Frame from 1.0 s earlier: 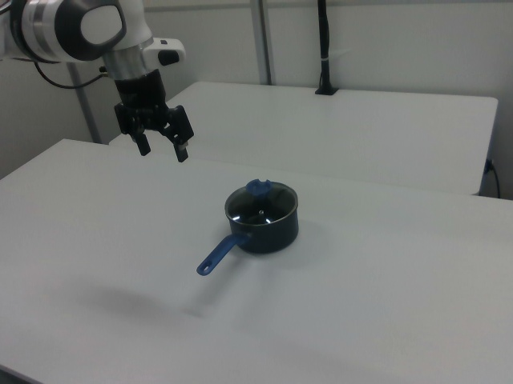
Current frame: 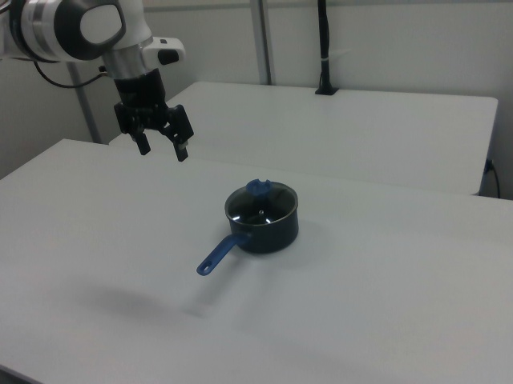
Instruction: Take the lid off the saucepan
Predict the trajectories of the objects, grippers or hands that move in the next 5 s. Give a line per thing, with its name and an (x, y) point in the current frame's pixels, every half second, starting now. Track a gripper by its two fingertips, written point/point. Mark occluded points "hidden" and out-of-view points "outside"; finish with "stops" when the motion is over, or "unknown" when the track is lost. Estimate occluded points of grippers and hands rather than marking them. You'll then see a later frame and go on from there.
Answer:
glass lid with blue knob: (261, 202) (261, 202) (261, 202) (261, 202) (261, 202) (261, 202) (261, 202) (262, 201) (258, 201) (242, 202) (226, 203)
gripper: (184, 159)/(149, 153) (184, 159)/(150, 153) (200, 162)/(162, 159) (241, 164)/(206, 160) (257, 174)/(234, 164) (264, 182)/(244, 172) (264, 189)/(247, 181) (258, 186)/(253, 184) (258, 185)/(254, 184) (258, 173)/(256, 173) (256, 178)/(255, 177)

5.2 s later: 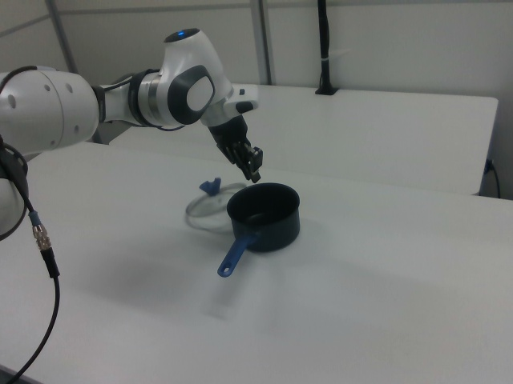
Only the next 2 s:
gripper: (257, 180)/(252, 178) (263, 182)/(239, 173) (253, 187)/(230, 178) (227, 163)/(204, 154) (208, 159)/(178, 152)

